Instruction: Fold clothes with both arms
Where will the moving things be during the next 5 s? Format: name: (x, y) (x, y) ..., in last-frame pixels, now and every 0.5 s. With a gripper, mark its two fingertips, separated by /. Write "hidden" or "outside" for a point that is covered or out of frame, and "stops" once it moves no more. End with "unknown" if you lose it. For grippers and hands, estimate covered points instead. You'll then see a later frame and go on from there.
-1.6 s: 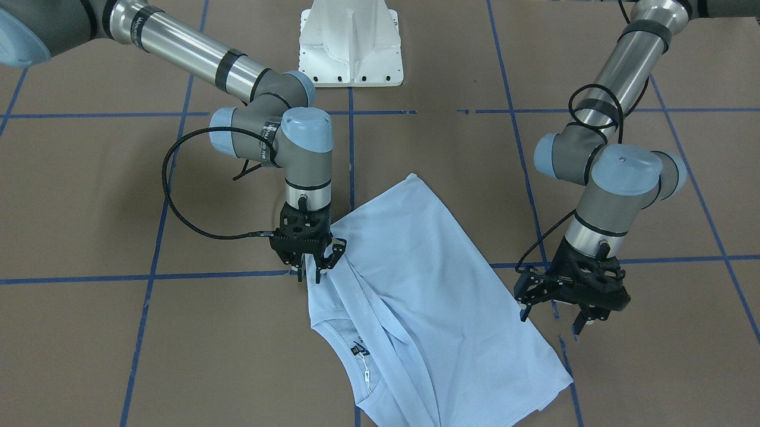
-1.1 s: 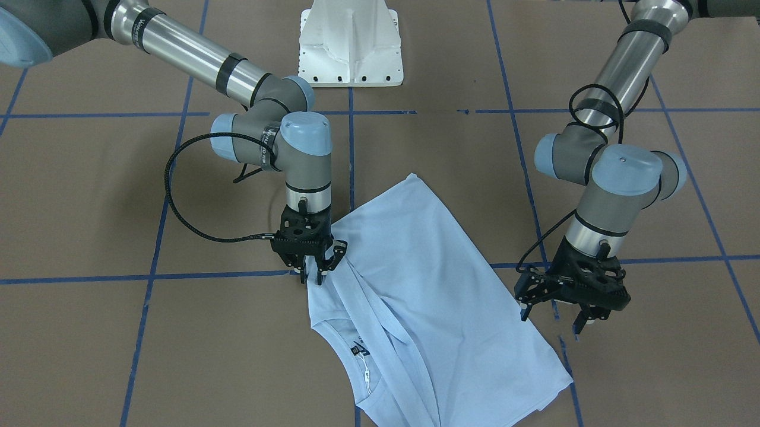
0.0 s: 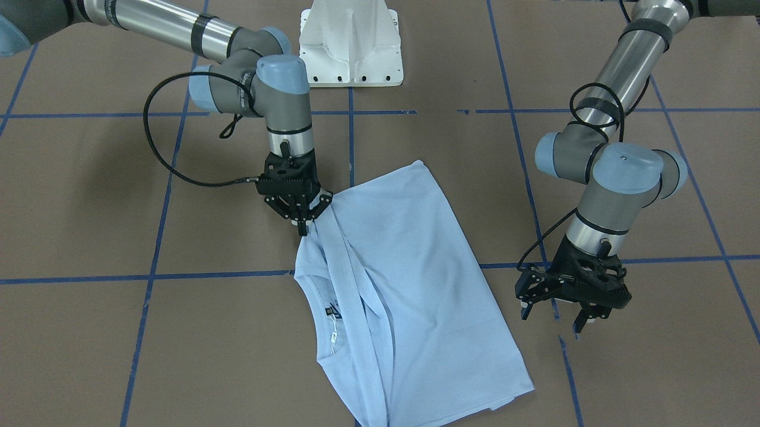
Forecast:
light blue T-shirt: (405, 301) (380, 278) (355, 255) (343, 244) (343, 244) (343, 244) (343, 244) (343, 244) (343, 244) (334, 242) (331, 241)
robot's left gripper: (574, 329)/(525, 317) (571, 328)/(522, 315) (571, 324)/(522, 311) (571, 323)/(521, 310) (568, 322)/(519, 309) (568, 322)/(519, 309) (569, 321)/(520, 308) (570, 321)/(521, 308) (568, 319)/(520, 307) stops
robot's right gripper: (305, 235)/(304, 235) (278, 174)/(277, 174) (273, 162)/(263, 163) (300, 130)/(263, 137) (300, 124)/(275, 131) (296, 132)/(281, 136) (293, 137)/(281, 141) (288, 139)/(287, 139) (279, 144)/(279, 144) (246, 143)/(245, 143) (250, 143)/(243, 143)

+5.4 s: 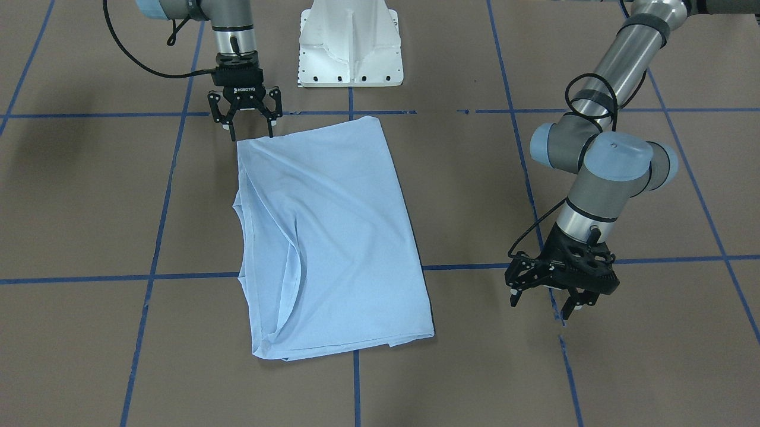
robot's left gripper: (561, 316)/(514, 304) (561, 316)/(514, 304) (561, 315)/(514, 303) (563, 313)/(516, 302) (565, 312)/(519, 301) (565, 312)/(519, 301) (561, 310)/(515, 299) (556, 309)/(511, 297) (524, 283)/(481, 271) (458, 197)/(423, 186) (418, 147)/(388, 142)
robot's right gripper: (268, 140)/(238, 142) (284, 165)/(247, 172) (296, 212)/(272, 217) (308, 265)/(287, 269) (302, 275)/(291, 277) (293, 278)/(293, 278) (267, 289)/(267, 289) (272, 285)/(251, 290) (269, 244)/(219, 257) (231, 189)/(184, 198) (190, 171)/(155, 179)

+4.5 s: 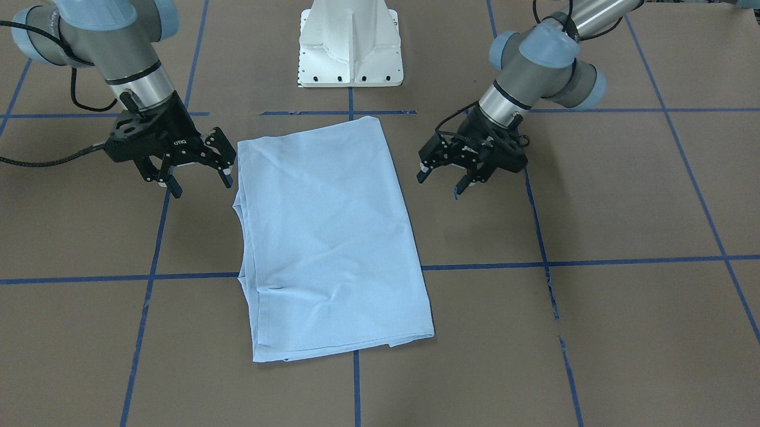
robot's left gripper: (455, 193)/(420, 182) (416, 144)/(387, 140) (391, 119)/(370, 119) (389, 119)/(368, 120) (385, 126)/(365, 127) (386, 130)/(366, 132) (383, 131)/(362, 132) (382, 132)/(362, 133) (372, 134)/(369, 134) stops
robot's right gripper: (229, 186)/(182, 196) (189, 172)/(155, 179) (197, 177)/(166, 179) (200, 177)/(168, 179) (200, 177)/(169, 179) (200, 178)/(168, 180) (200, 178)/(168, 180) (199, 179)/(167, 181) (199, 179)/(167, 181) (208, 177)/(180, 177) (229, 174)/(207, 168)

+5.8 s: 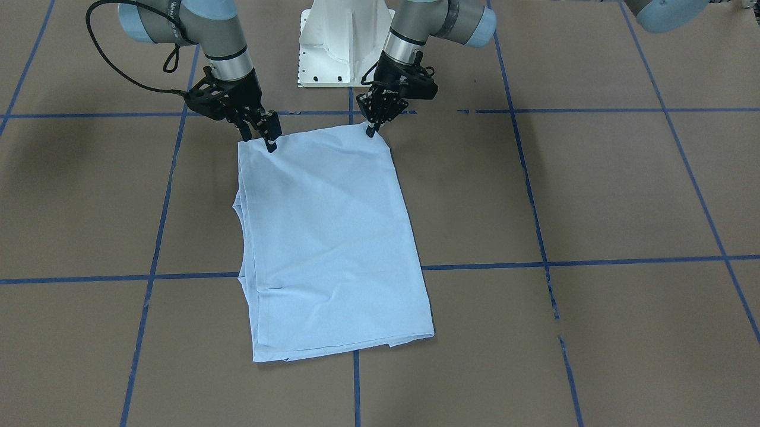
light blue T-shirt: (331, 241) (331, 241) (331, 241) (331, 241) (331, 241) (331, 241) (331, 238) (331, 221) (332, 207) (332, 202) (332, 201)
robot's left gripper: (370, 137)/(370, 137) (370, 136)/(369, 136) (370, 134)/(369, 134) (370, 134)/(370, 134) (371, 134)/(370, 134) (370, 133)/(370, 133) (370, 132)/(369, 132) (372, 104)/(371, 104) (381, 56)/(380, 56) (392, 104)/(391, 104) (399, 162)/(398, 162)
robot's right gripper: (272, 152)/(250, 142) (279, 145)/(255, 135) (278, 147)/(256, 137) (283, 152)/(262, 143) (284, 153)/(264, 144) (277, 150)/(270, 147) (275, 149)/(274, 148) (279, 117)/(277, 117) (274, 63)/(272, 62) (274, 99)/(272, 98) (277, 165)/(275, 164)

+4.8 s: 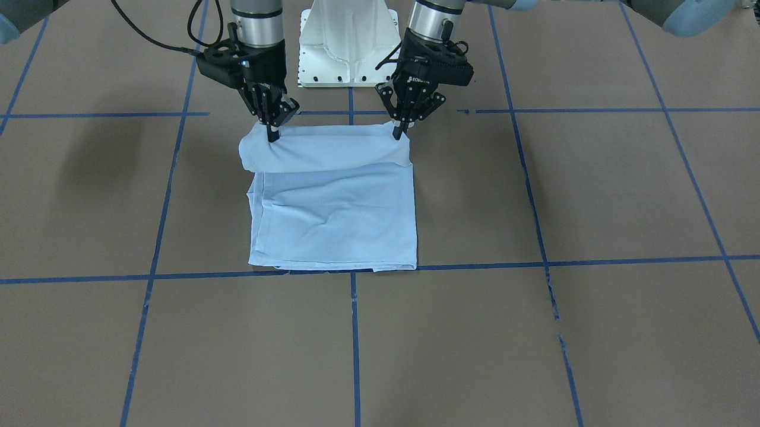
light blue T-shirt: (332, 198) (332, 205) (332, 212) stops
robot's left gripper: (398, 140)/(397, 140) (398, 198)/(397, 198) (404, 233)/(403, 233) (412, 234)/(393, 234) (426, 219)/(384, 214) (426, 218)/(385, 212) (427, 218)/(385, 212) (427, 218)/(386, 212) (427, 218)/(386, 212) (413, 232)/(373, 230) (413, 240)/(374, 240)
robot's right gripper: (274, 141)/(272, 140) (285, 195)/(283, 194) (285, 227)/(283, 226) (293, 235)/(280, 229) (322, 222)/(283, 211) (332, 210)/(291, 205) (326, 220)/(285, 215) (316, 250)/(273, 243) (296, 310)/(249, 300) (291, 327)/(241, 317) (291, 325)/(241, 315)

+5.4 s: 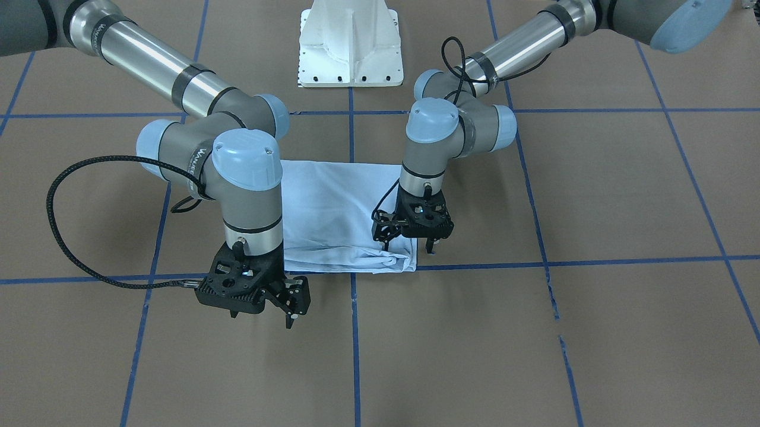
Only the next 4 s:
light blue T-shirt: (332, 217) (336, 220) (339, 222) (340, 223) (340, 223) (340, 224) (353, 236) stops
robot's left gripper: (427, 253)/(387, 254) (457, 284)/(415, 286) (470, 296)/(427, 299) (449, 294)/(406, 296) (420, 284)/(402, 286) (411, 283)/(411, 283) (436, 296)/(435, 296) (450, 297)/(433, 298) (521, 279)/(473, 271)
robot's right gripper: (289, 324)/(239, 315) (287, 323)/(237, 313) (286, 319)/(236, 310) (288, 316)/(239, 307) (288, 315)/(239, 307) (288, 315)/(238, 307) (287, 315)/(238, 307) (282, 309)/(233, 303) (192, 302)/(137, 302)

